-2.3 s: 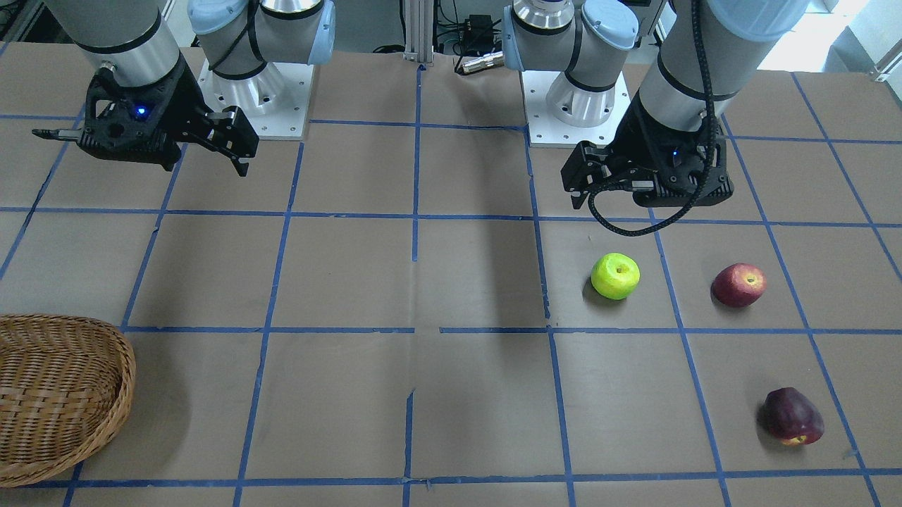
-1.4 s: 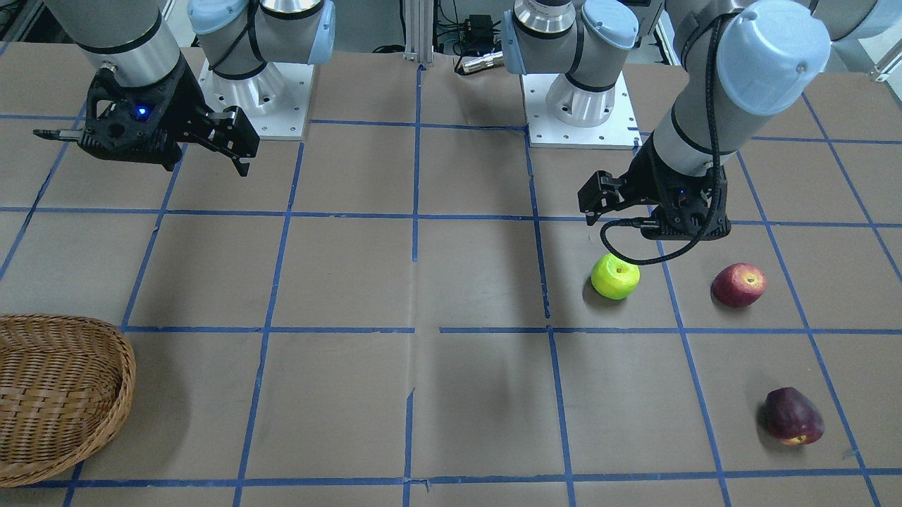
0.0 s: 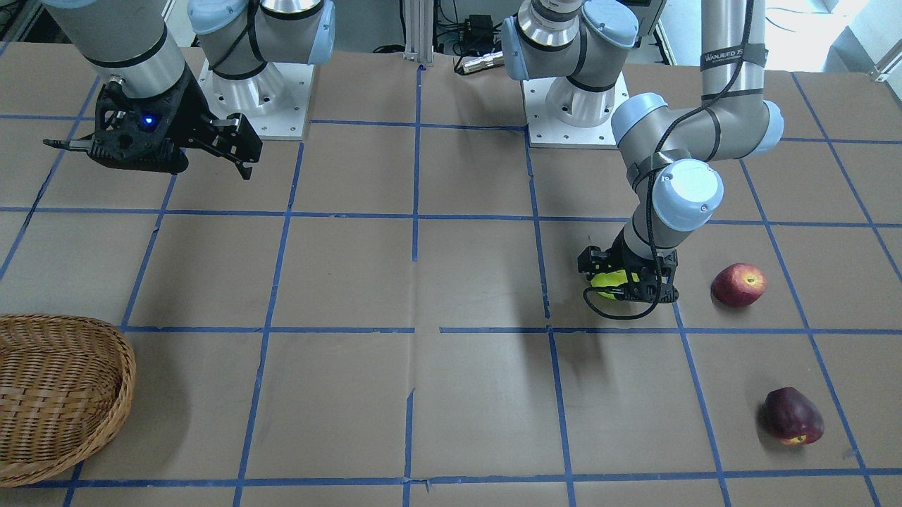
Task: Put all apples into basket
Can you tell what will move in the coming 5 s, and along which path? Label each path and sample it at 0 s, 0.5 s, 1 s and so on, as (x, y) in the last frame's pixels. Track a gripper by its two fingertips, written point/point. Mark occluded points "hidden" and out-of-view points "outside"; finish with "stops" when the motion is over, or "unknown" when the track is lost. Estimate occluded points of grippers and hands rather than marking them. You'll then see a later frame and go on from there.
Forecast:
green apple: (615, 276) (608, 285) (596, 294) (533, 305) (470, 315) (412, 325) stops
robot's left gripper: (638, 278)/(590, 275) (635, 281)/(591, 279) (612, 291)/(571, 302) (499, 311)/(458, 328) (440, 314)/(397, 329) (484, 326)/(432, 340) (647, 312)/(590, 314) (754, 294)/(698, 287) (784, 295)/(733, 284) (773, 291)/(725, 280) (757, 290)/(712, 281)
robot's right gripper: (249, 178)/(183, 173) (248, 181)/(183, 176) (248, 194)/(184, 188) (250, 212)/(187, 206) (251, 226)/(188, 220) (257, 231)/(195, 223) (307, 242)/(247, 233) (381, 271)/(326, 260) (430, 309)/(378, 296) (443, 321)/(394, 308) (439, 329)/(393, 316)

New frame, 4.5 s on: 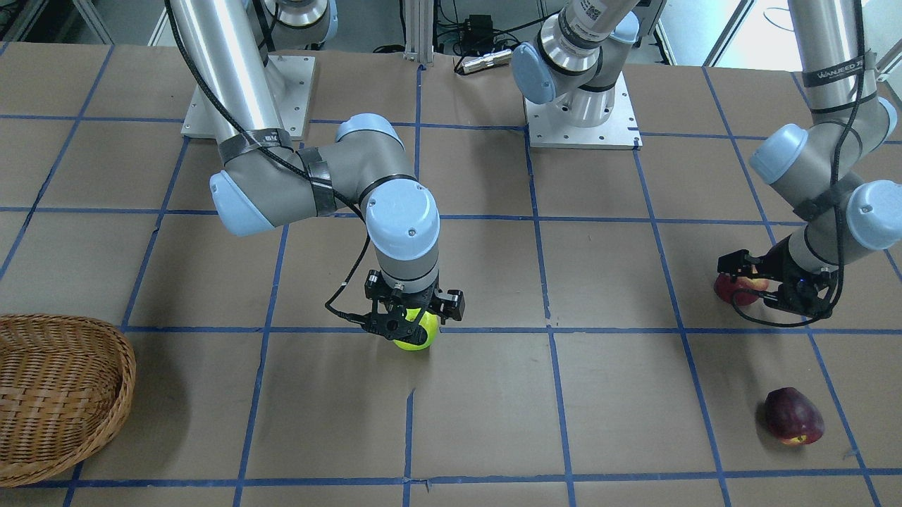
green apple: (413, 325) (414, 331) (363, 334) (220, 330) (77, 326) hidden hidden hidden hidden hidden hidden
red apple: (738, 284) (733, 283) (706, 286) (639, 299) (572, 311) (522, 319) (473, 325) (425, 332) stops
robot's left gripper: (773, 291)/(725, 280) (757, 290)/(712, 281) (745, 288)/(707, 281) (710, 294)/(670, 297) (602, 307)/(563, 322) (480, 317)/(443, 335) (445, 316)/(407, 332) (478, 324)/(434, 347) (594, 331)/(546, 348) (742, 352)/(685, 358) (837, 388)/(773, 382)
robot's right gripper: (443, 321)/(394, 308) (439, 329)/(393, 316) (431, 335)/(387, 321) (311, 331)/(264, 308) (130, 324)/(73, 304) (41, 347)/outside (1, 380)/outside outside outside (38, 347)/outside (245, 321)/(181, 311)

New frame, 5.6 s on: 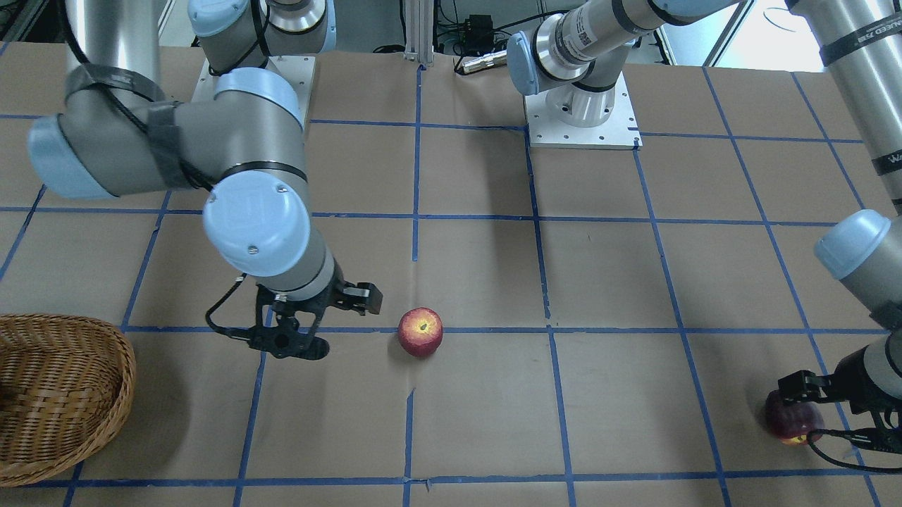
red apple: (420, 332) (420, 332) (420, 332) (412, 334) (403, 336) (278, 346) (141, 356) (27, 366) (26, 374) (25, 382) (24, 386)
dark purple apple: (792, 417) (789, 416) (787, 416) (698, 375) (590, 325) (525, 320) (464, 320) (414, 320) stops
robot's left gripper: (843, 415)/(782, 408) (825, 426)/(768, 419) (811, 427)/(763, 420) (738, 386)/(689, 382) (616, 333)/(568, 337) (497, 309)/(453, 317) (442, 316)/(401, 325) (443, 310)/(393, 322) (459, 260)/(401, 268) (529, 195)/(463, 198) (592, 173)/(525, 169)
robot's right gripper: (401, 316)/(346, 303) (437, 322)/(385, 311) (444, 329)/(394, 319) (448, 333)/(400, 324) (433, 333)/(392, 324) (294, 331)/(247, 317) (109, 337)/(56, 330) (52, 363)/outside (51, 382)/outside (54, 380)/outside (59, 354)/outside

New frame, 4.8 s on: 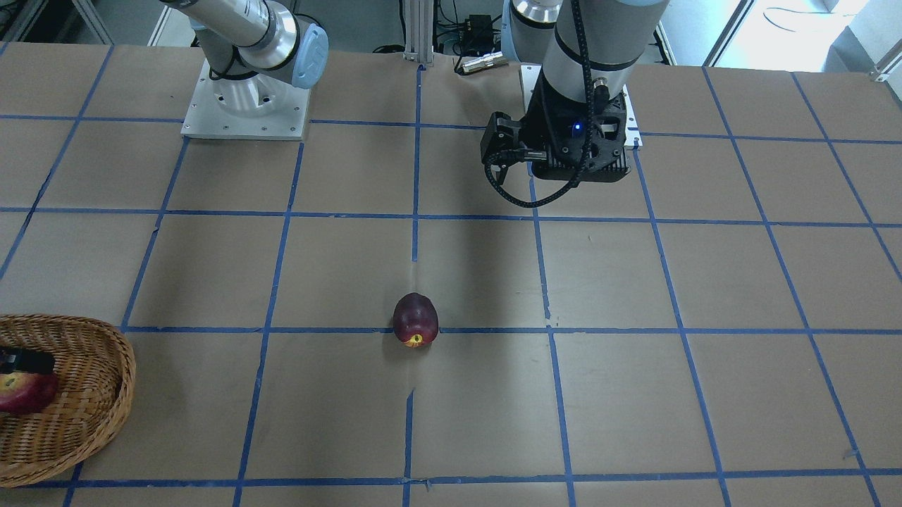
dark purple apple: (414, 320) (414, 320) (414, 320) (414, 320) (414, 320) (414, 321) (414, 322) (405, 326) (293, 321) (118, 313) (64, 348)
robot's left gripper: (569, 183)/(502, 181) (612, 170)/(546, 164) (635, 177)/(567, 173) (635, 184)/(568, 182) stops
robot's right gripper: (51, 369)/outside (125, 337)/(63, 330) (300, 309)/(238, 305) (391, 313)/(333, 316) (431, 318)/(377, 323) (440, 317)/(388, 323) (439, 321)/(389, 328) (435, 326)/(389, 332) (369, 320)/(321, 320) (159, 325)/(106, 320) (82, 366)/(29, 361)

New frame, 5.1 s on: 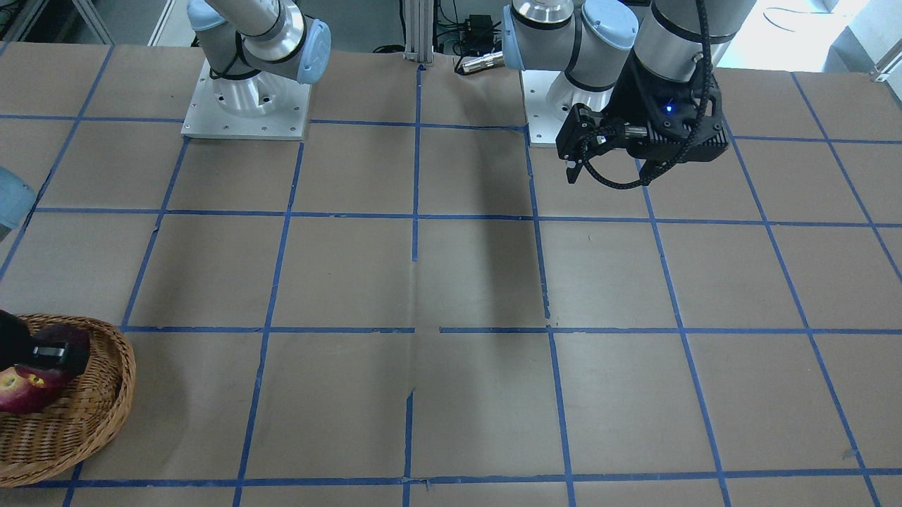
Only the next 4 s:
dark purple apple: (58, 352) (66, 360) (74, 368) (78, 371) (82, 374) stops
robot's right gripper: (82, 368)/(29, 363) (94, 374)/(42, 371) (95, 379)/(42, 376) (93, 378)/(30, 374) (128, 318)/(61, 312) (215, 223)/(145, 214) (282, 193)/(215, 188) (256, 182)/(189, 177) (248, 173)/(179, 169)

